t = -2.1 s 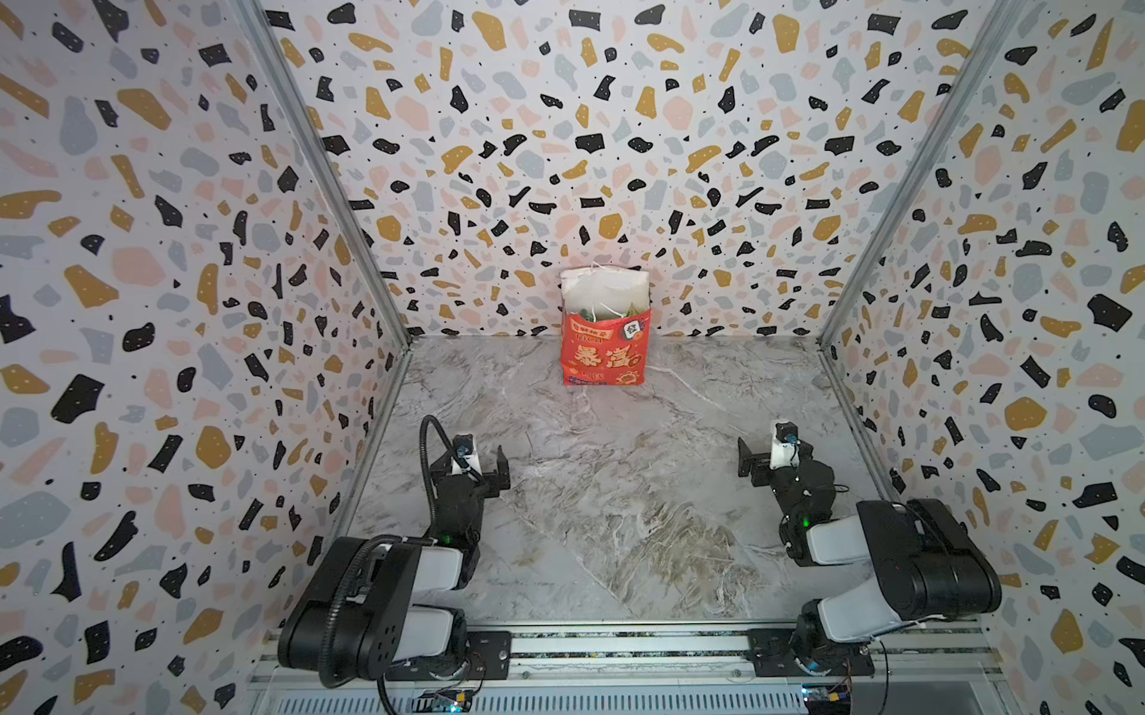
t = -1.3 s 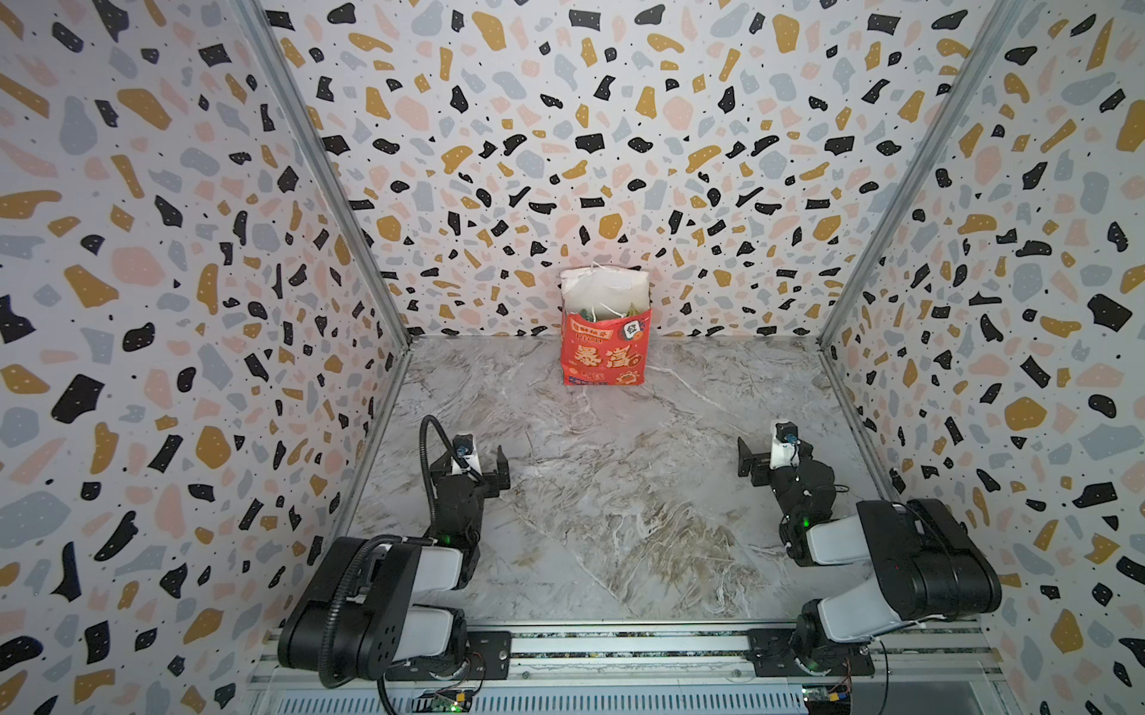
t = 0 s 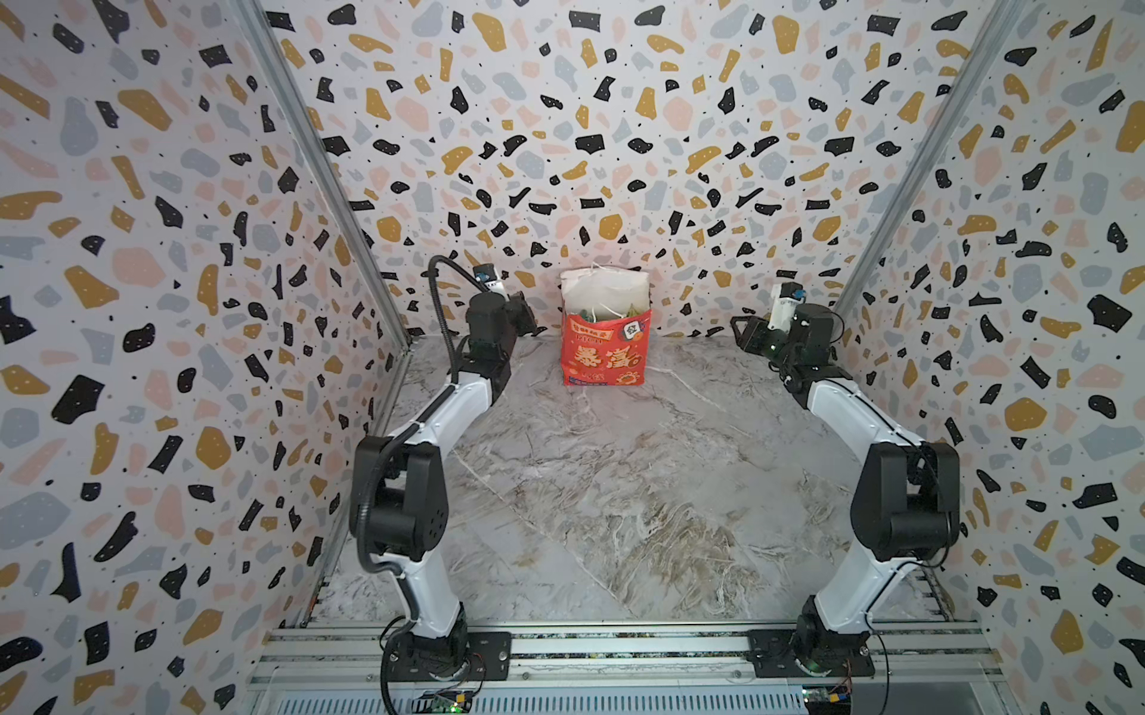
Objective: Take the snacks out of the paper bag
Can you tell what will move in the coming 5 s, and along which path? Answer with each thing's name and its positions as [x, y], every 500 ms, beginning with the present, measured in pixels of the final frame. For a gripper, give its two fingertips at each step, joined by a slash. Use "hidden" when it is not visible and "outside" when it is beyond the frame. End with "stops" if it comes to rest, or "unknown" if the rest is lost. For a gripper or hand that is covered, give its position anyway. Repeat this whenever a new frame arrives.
left gripper: [522, 295]/[540, 329] [537, 304]/[546, 331] [548, 310]/[554, 332] [556, 316]/[560, 334] [555, 322]/[558, 342] [553, 328]/[555, 351] [555, 333]/[557, 355] [559, 338]/[561, 357] [562, 344]/[564, 362] [558, 344]/[563, 364] [531, 310]/[546, 331]
right gripper: [732, 318]/[739, 341] [669, 316]/[678, 336] [657, 320]/[663, 339] [647, 325]/[652, 343] [646, 333]/[656, 354] [645, 340]/[660, 364] [645, 343]/[660, 365] [646, 342]/[656, 360] [648, 341]/[653, 356] [646, 343]/[651, 359] [640, 349]/[643, 363]

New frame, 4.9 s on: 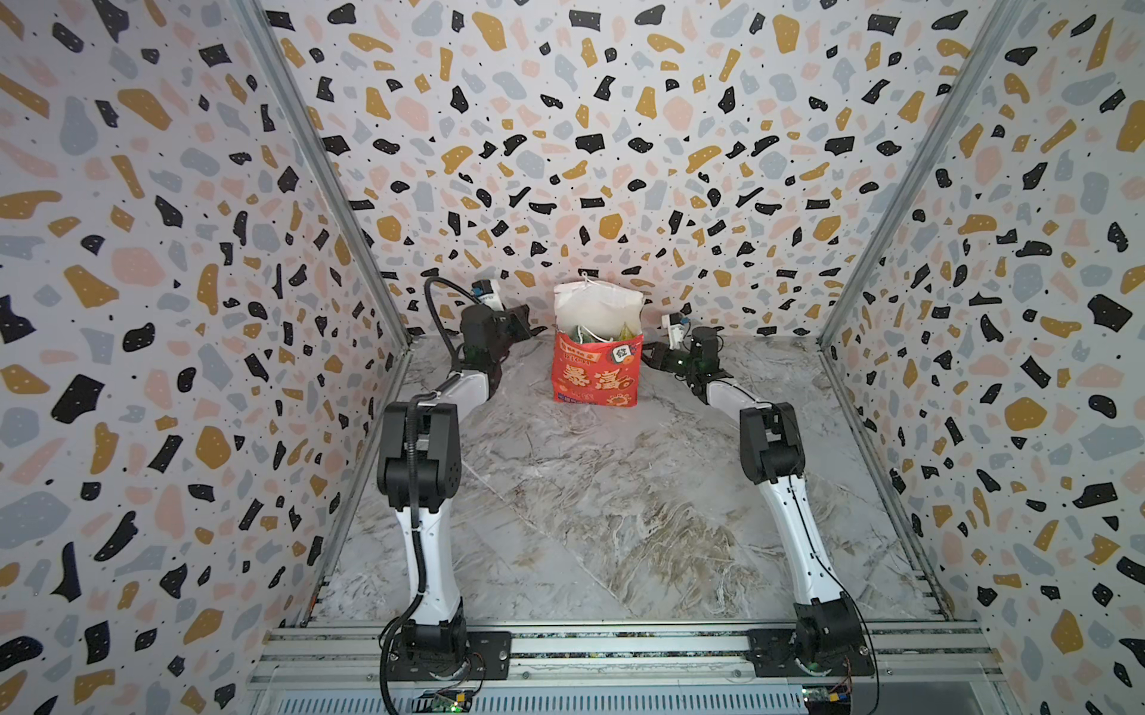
red paper bag: [598, 343] [592, 345] [597, 350] [610, 375] [624, 404] [628, 413] stops
yellow snack packet: [624, 334] [621, 336] [624, 341] [639, 370] [653, 404] [659, 410] stops
left gripper: [528, 306]/[546, 327] [546, 329]/[549, 347] [554, 342]/[554, 362] [565, 373]/[564, 393] [576, 408]/[574, 429] [553, 331]/[550, 357] [588, 301]/[579, 324] [621, 339]/[610, 352] [609, 350]/[598, 365] stops
right gripper: [641, 349]/[644, 363] [637, 349]/[639, 361] [642, 349]/[644, 366] [658, 369]/[661, 390] [673, 393]/[678, 416] [689, 382]/[702, 411] [689, 430]/[708, 465] [687, 470]/[709, 506] [679, 473]/[702, 507] stops

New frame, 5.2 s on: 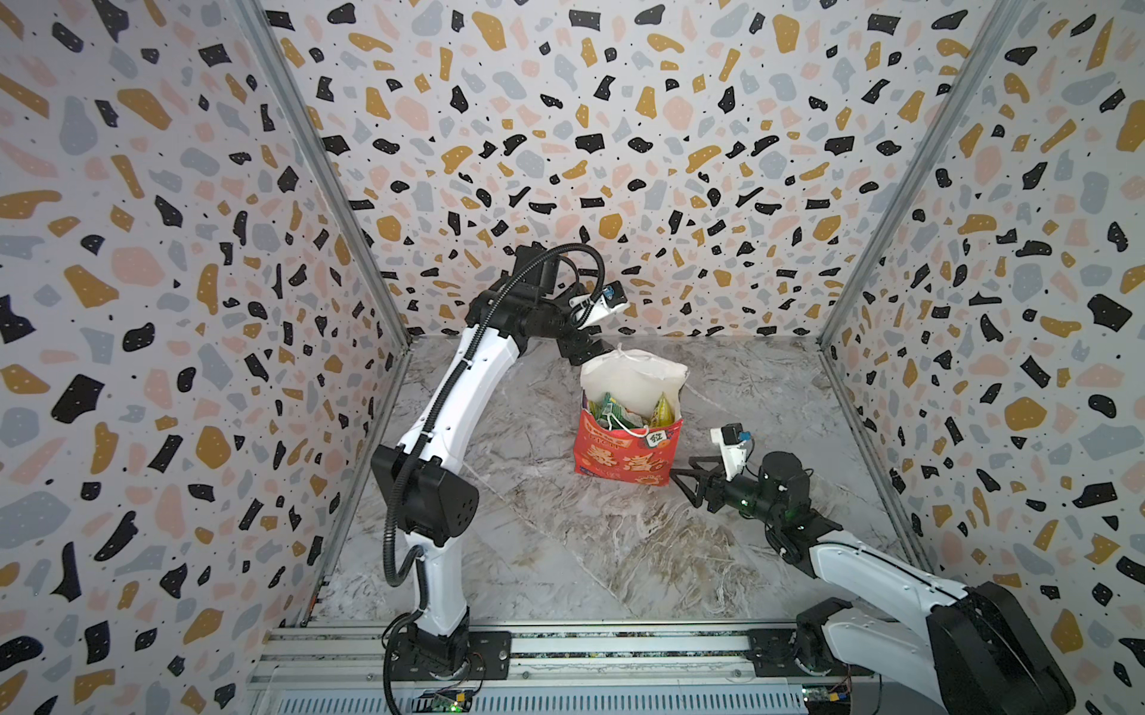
red paper bag: [630, 416] [630, 416] [630, 416] [628, 410] [623, 399] [619, 388] stops
yellow-green snack packet: [614, 422] [614, 422] [614, 422] [612, 416] [607, 403] [603, 390] stops
yellow snack packet: [662, 413] [662, 413] [662, 413] [660, 407] [655, 392] [649, 377] stops
left gripper: [603, 350]/[592, 365] [614, 356]/[604, 369] [614, 354]/[605, 366] [614, 350]/[604, 363] [609, 339]/[599, 353] [605, 329]/[594, 343] [598, 329]/[586, 343] [590, 330]/[578, 342] [583, 331]/[571, 341] [598, 335]/[587, 346] [605, 337]/[595, 350]
right gripper: [671, 470]/[696, 504] [668, 472]/[693, 506] [667, 472]/[692, 505] [663, 467]/[685, 498] [654, 453]/[671, 482] [644, 440]/[657, 467] [642, 443]/[657, 470] [640, 446]/[658, 474] [639, 449]/[658, 477] stops

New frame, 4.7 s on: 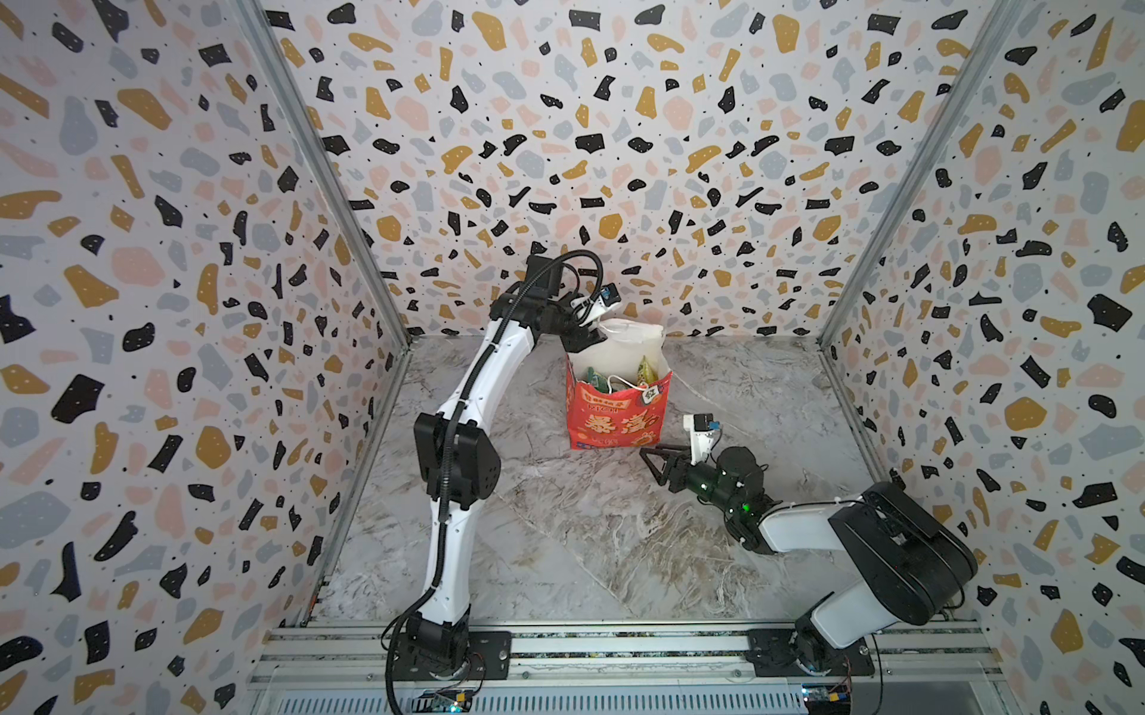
red paper bag: [617, 386] [617, 386] [623, 397] [635, 424] [648, 449] [645, 456] [645, 459] [648, 459] stops
yellow-green snack packet: [601, 388] [601, 388] [610, 411] [620, 439] [632, 458] [632, 464] [633, 468] [639, 470] stops
yellow snack packet: [646, 374] [646, 374] [653, 395] [665, 417] [678, 436] [678, 439] [677, 441] [676, 442] [678, 436] stops
left gripper: [605, 336]/[594, 349] [605, 338]/[596, 350] [610, 354]/[603, 363] [616, 399]/[609, 408] [630, 424]/[623, 433] [631, 429]/[624, 438] [633, 432]/[626, 441] [641, 433]/[633, 442] stops
right gripper: [641, 450]/[660, 483] [642, 450]/[662, 483] [641, 456]/[657, 481] [655, 481]/[670, 506] [673, 499]/[683, 524] [664, 473]/[685, 507] [656, 459]/[672, 492] [655, 456]/[660, 483] [659, 448]/[663, 474] stops

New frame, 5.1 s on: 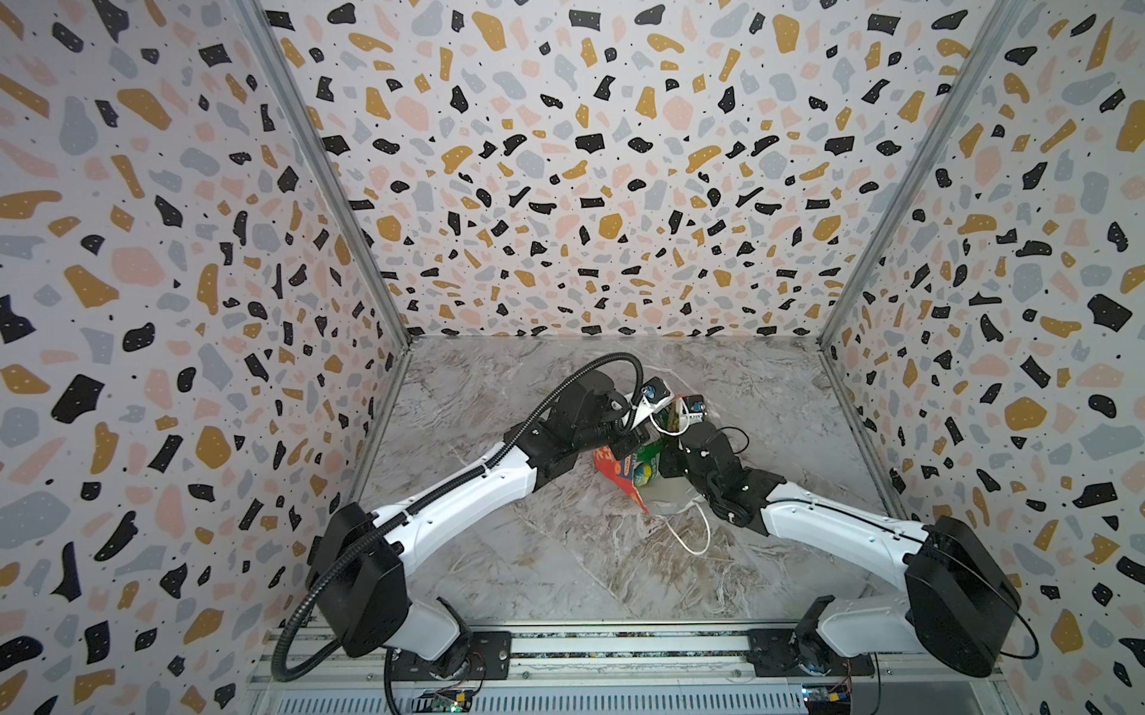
right gripper: [658, 442]/[662, 467] [659, 447]/[663, 471] [655, 447]/[660, 471] [660, 447]/[663, 470] [662, 447]/[665, 468] [653, 447]/[658, 467] [653, 445]/[658, 469] [654, 447]/[659, 470] [660, 447]/[664, 468] [650, 448]/[661, 477] [629, 473]/[643, 501]

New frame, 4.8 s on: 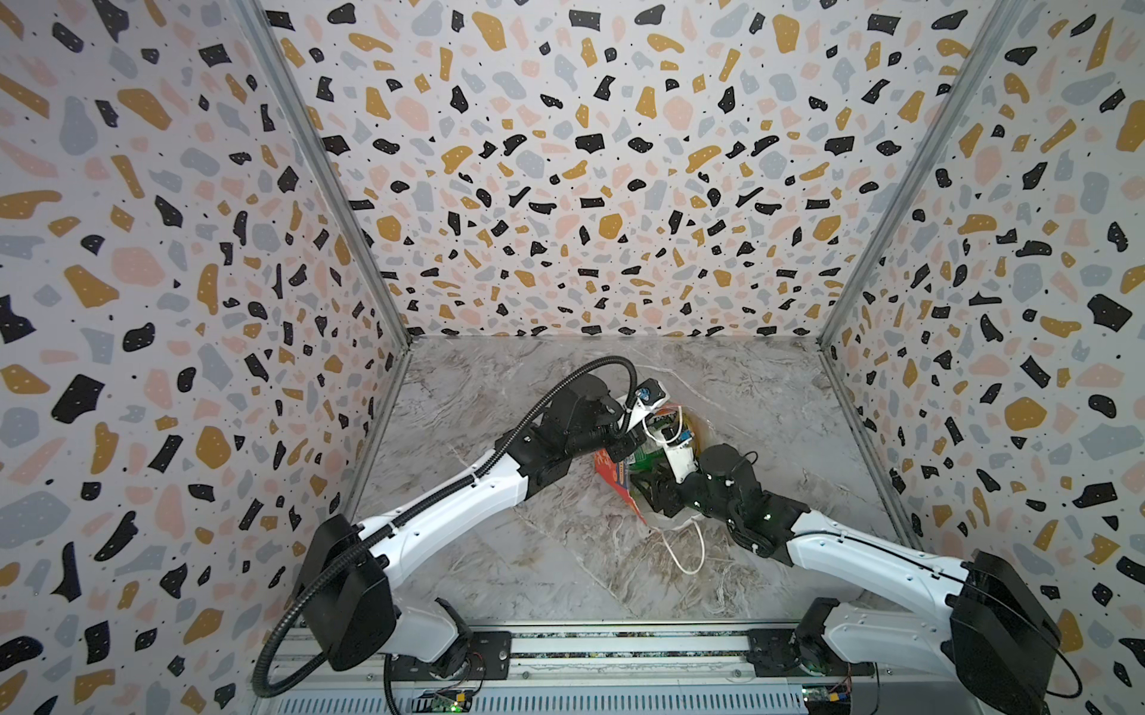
red paper bag: [653, 459] [651, 463] [651, 461] [651, 461] [652, 461] [660, 473] [668, 481] [661, 467] [647, 453] [639, 452] [638, 451]
yellow snack packet: [687, 438] [689, 441] [689, 442] [689, 442] hidden hidden hidden hidden [671, 458] [660, 446] [657, 437]
left gripper: [642, 436]/[635, 445] [641, 436]/[634, 445] [641, 435]/[633, 444] [639, 433]/[632, 442] [639, 433]/[632, 442] [645, 439]/[638, 447] [652, 444]/[645, 453] [644, 431]/[637, 441] [628, 422]/[621, 433] stops
right gripper: [632, 474]/[648, 502] [624, 472]/[633, 499] [621, 463]/[627, 486] [626, 461]/[631, 482] [634, 464]/[638, 481] [646, 465]/[652, 480] [658, 466]/[663, 477] [648, 450]/[653, 459] [635, 441]/[640, 449] [634, 455]/[638, 461] [643, 455]/[647, 461]

